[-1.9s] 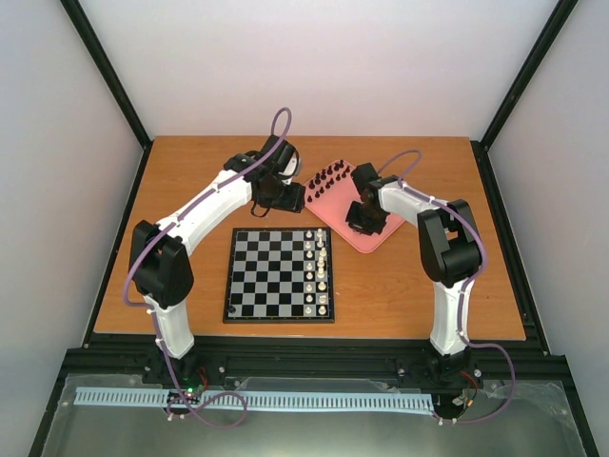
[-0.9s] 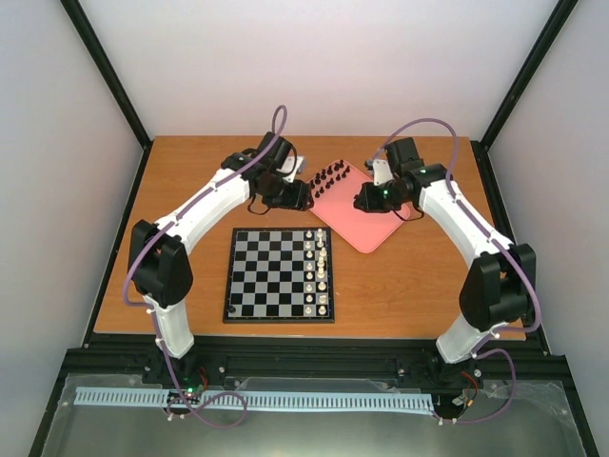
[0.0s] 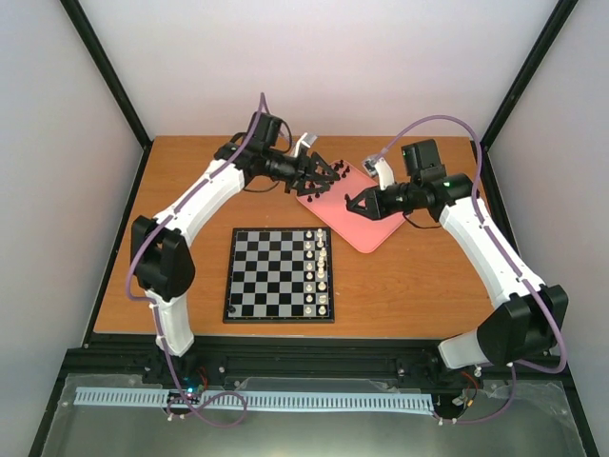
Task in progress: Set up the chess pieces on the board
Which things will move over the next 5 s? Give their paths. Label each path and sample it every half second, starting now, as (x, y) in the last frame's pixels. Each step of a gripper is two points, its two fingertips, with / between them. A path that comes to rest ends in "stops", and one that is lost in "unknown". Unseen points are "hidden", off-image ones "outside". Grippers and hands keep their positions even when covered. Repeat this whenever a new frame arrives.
black chess piece: (347, 200) (347, 198) (346, 197) (345, 195) (342, 195) (300, 210) hidden hidden hidden hidden hidden
robot's left gripper: (331, 189)/(339, 179) (345, 199)/(352, 191) (347, 195)/(347, 195) (348, 191)/(349, 190) (345, 194)/(346, 193) (309, 193)/(310, 192) (242, 257)/(244, 257) (227, 285)/(229, 284) (233, 294)/(234, 293) stops
robot's right gripper: (350, 206)/(351, 206) (348, 202)/(349, 201) (348, 201)/(350, 200) (344, 199)/(357, 195) (344, 195)/(362, 188) (376, 188)/(403, 187) (375, 215)/(401, 217) (371, 218)/(397, 219) (370, 222)/(395, 222) stops

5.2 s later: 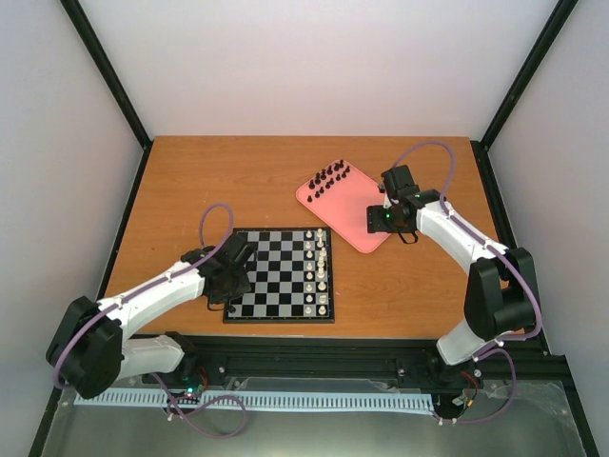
robot's left gripper: (235, 291)/(237, 290) (232, 293)/(234, 293) (234, 292)/(235, 291) (235, 292)/(236, 292) (233, 295)/(234, 295) (234, 296)/(236, 296) (235, 296)/(237, 295) (233, 295)/(235, 294) (227, 300)/(232, 298) (224, 303)/(232, 300) (221, 305)/(233, 301)

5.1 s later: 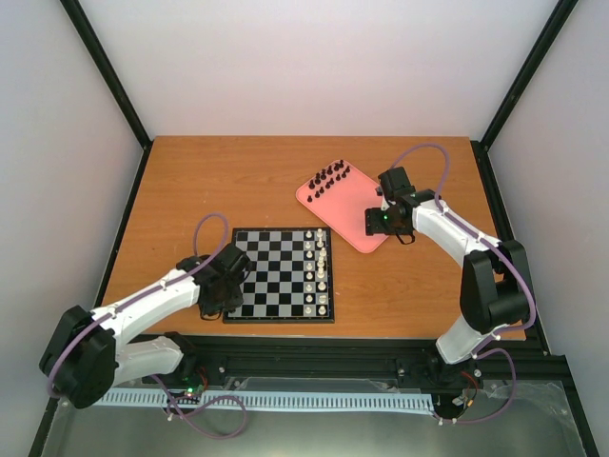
robot's left gripper: (220, 305)/(232, 301) (222, 299)/(236, 295) (227, 297)/(241, 293) (229, 297)/(243, 293) (226, 300)/(240, 296) (230, 303)/(245, 299) (234, 298)/(249, 294) (230, 299)/(246, 295) (229, 298)/(245, 293) (229, 301)/(245, 297) (223, 289)/(250, 282)
robot's right gripper: (368, 227)/(393, 227) (367, 227)/(393, 227) (368, 227)/(393, 227) (368, 228)/(393, 228) (368, 228)/(393, 228) (368, 228)/(393, 228) (368, 228)/(393, 228) (365, 231)/(391, 231) (364, 238)/(389, 238) (363, 238)/(389, 238) (359, 237)/(388, 238)

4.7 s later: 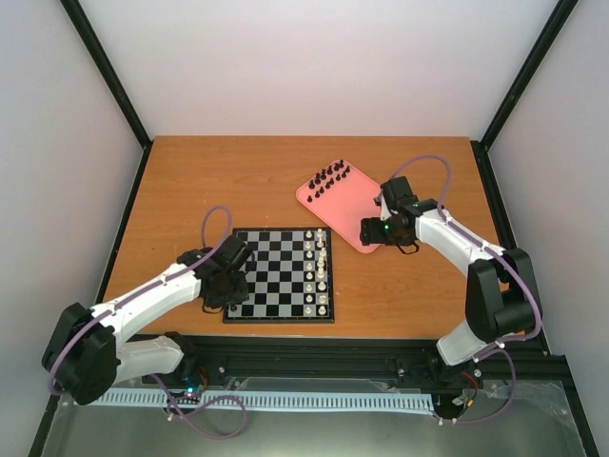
robot's left gripper: (226, 298)/(244, 294) (218, 277)/(253, 268) (191, 222)/(226, 205) (156, 203)/(187, 179) (158, 192)/(187, 167) stops
robot's right gripper: (361, 238)/(390, 238) (351, 236)/(381, 236) (320, 233)/(345, 229) (268, 279)/(286, 268) (244, 307)/(262, 297) (231, 306)/(248, 299) (231, 310)/(248, 304) (226, 308)/(243, 304) stops

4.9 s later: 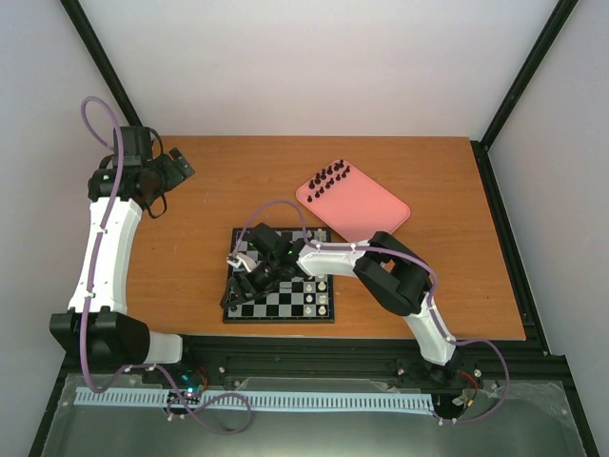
robot's left gripper: (154, 189)/(185, 166) (154, 189)/(185, 166) (158, 193)/(189, 171) (167, 253)/(199, 231) (207, 299)/(242, 283) (222, 297)/(255, 284) (228, 300)/(260, 285) (231, 302)/(262, 286) stops
robot's right gripper: (221, 306)/(239, 302) (223, 309)/(241, 304) (231, 296)/(249, 287) (297, 225)/(321, 224) (314, 226)/(337, 227) (319, 228)/(342, 229) (323, 228)/(347, 230) (327, 229)/(350, 231) stops

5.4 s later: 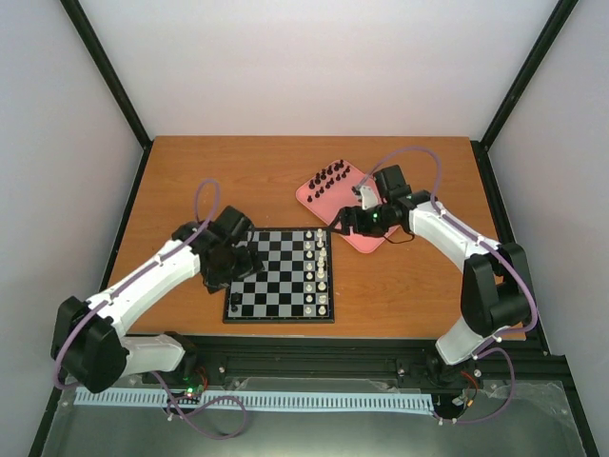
robot's left gripper: (226, 284)/(260, 269) (246, 195)/(280, 193) (286, 170)/(299, 171) (303, 172)/(315, 173) (308, 181)/(318, 182) (310, 182)/(317, 182) (311, 181)/(317, 182) (311, 181)/(316, 182) (311, 183)/(314, 183) (310, 183)/(312, 183) (306, 168)/(308, 168)
robot's right gripper: (331, 228)/(354, 230) (356, 199)/(383, 206) (367, 188)/(396, 196) (367, 193)/(395, 201) (368, 192)/(395, 201) (368, 193)/(395, 202) (367, 194)/(394, 203) (367, 195)/(394, 204) (366, 195)/(393, 204) (365, 195)/(392, 204) (365, 203)/(391, 213)

